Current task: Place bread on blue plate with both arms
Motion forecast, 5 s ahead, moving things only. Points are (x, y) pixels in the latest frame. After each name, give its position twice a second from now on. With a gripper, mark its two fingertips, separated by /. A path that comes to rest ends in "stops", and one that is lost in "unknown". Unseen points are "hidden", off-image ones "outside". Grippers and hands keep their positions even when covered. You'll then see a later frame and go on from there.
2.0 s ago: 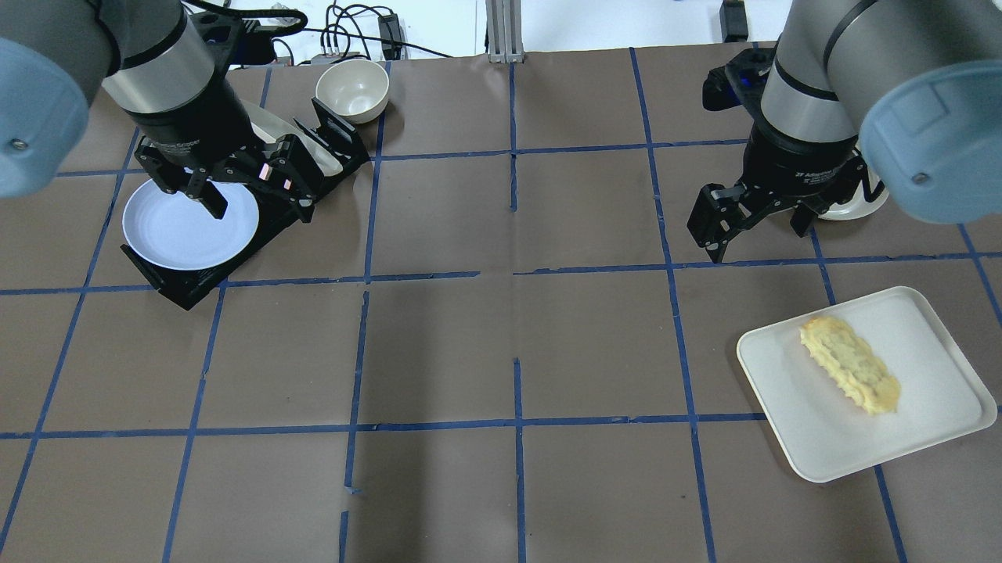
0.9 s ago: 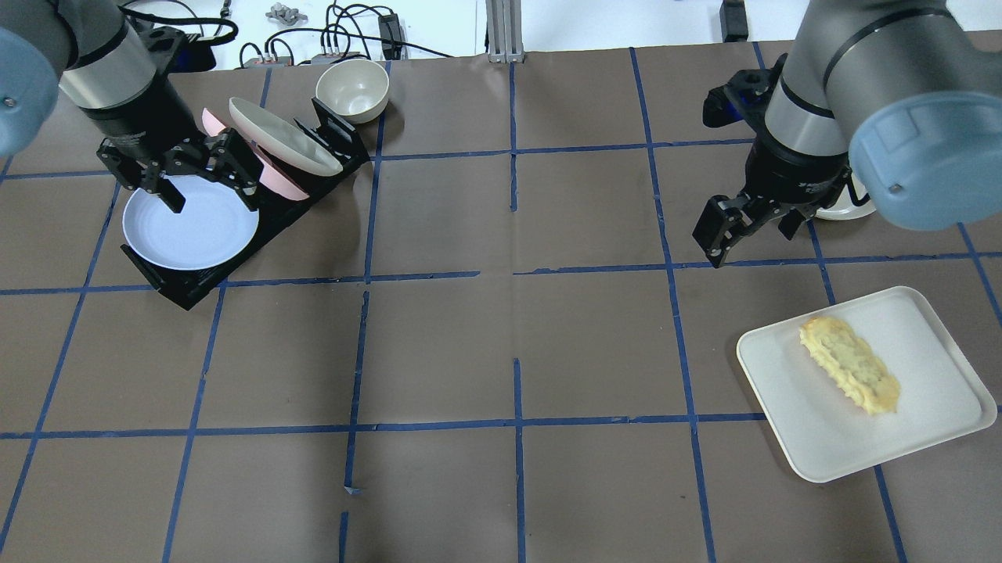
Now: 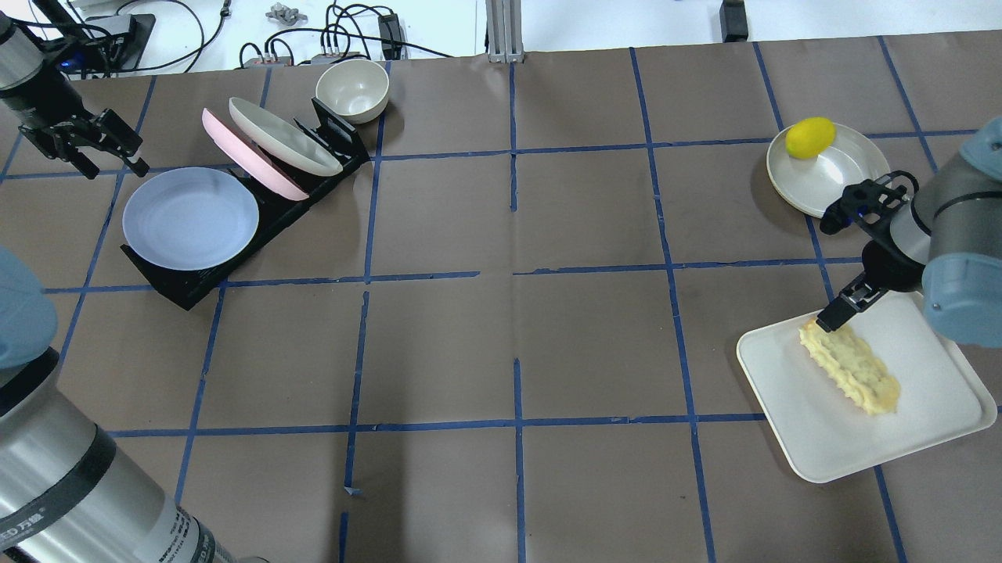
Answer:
blue plate: (191, 219) (191, 219) (193, 219) (200, 216) (204, 218) (235, 221) (357, 236) (445, 241) (532, 246) (521, 269) (521, 269)
yellow bread: (850, 364) (850, 365) (845, 366) (861, 355) (878, 302) (870, 244) (814, 225) (805, 228) (795, 231) (731, 234) (607, 239)
robot's left gripper: (94, 172)/(141, 170) (122, 191)/(159, 184) (143, 206)/(165, 200) (156, 200)/(158, 199) (157, 207)/(158, 206) (184, 213)/(186, 211) (301, 216)/(304, 216) (423, 203)/(426, 201) (475, 234)/(478, 233) (454, 248)/(466, 245) (339, 219)/(392, 204)
robot's right gripper: (824, 318)/(867, 285) (836, 367)/(878, 338) (829, 366)/(855, 346) (854, 353)/(860, 349) (876, 297)/(881, 294) (865, 235)/(871, 232) (806, 216)/(814, 213) (788, 222)/(795, 219) (784, 224)/(791, 221) (723, 221)/(730, 218) (599, 224)/(605, 221)

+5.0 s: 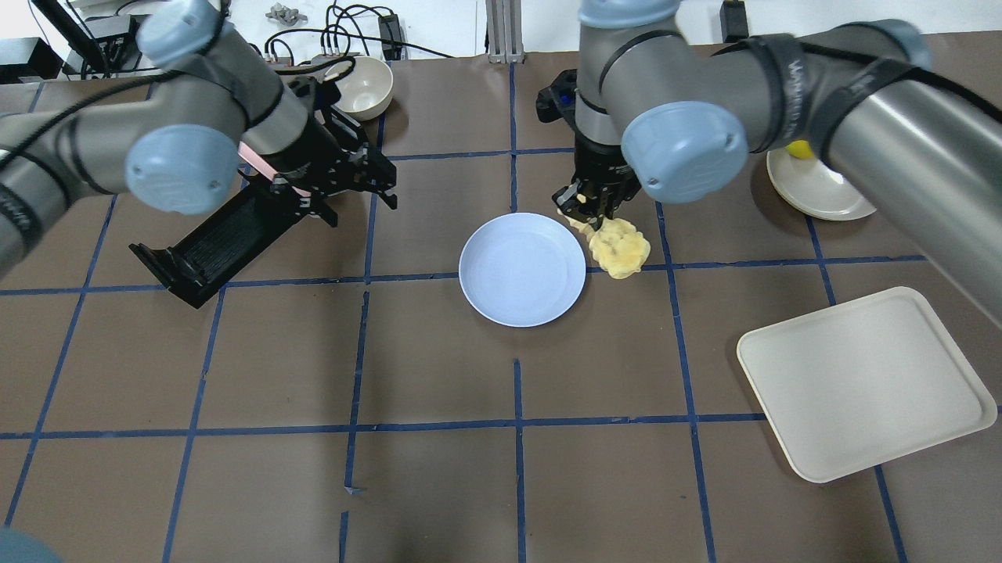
yellow bread: (607, 239) (581, 244) (542, 257) stops
robot's left gripper: (339, 219)/(392, 204) (219, 217)/(294, 210) (193, 216)/(275, 219) (193, 194)/(276, 193) (179, 180)/(262, 177) (178, 186)/(262, 182) stops
robot's right gripper: (599, 224)/(605, 221) (536, 248)/(545, 244) (518, 252)/(554, 235) (533, 238)/(585, 214) (635, 221)/(699, 202) (708, 236)/(783, 218) (707, 254)/(783, 236) (701, 258)/(777, 241) (697, 260)/(772, 242) (609, 258)/(673, 234) (537, 275)/(589, 251)

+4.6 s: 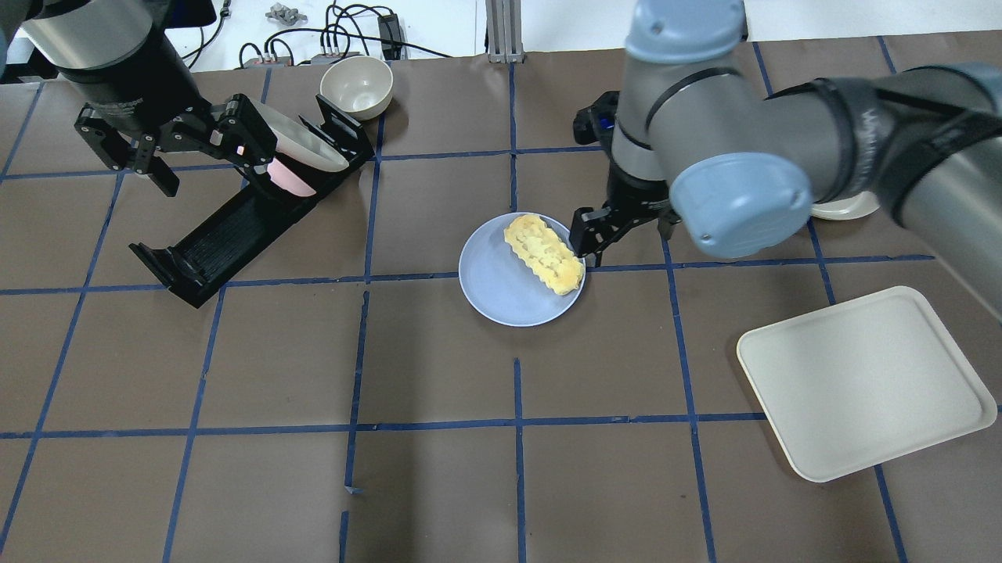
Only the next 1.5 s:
robot's right gripper: (592, 260)/(655, 236) (534, 277)/(585, 253) (534, 269)/(585, 244) (528, 251)/(578, 227)

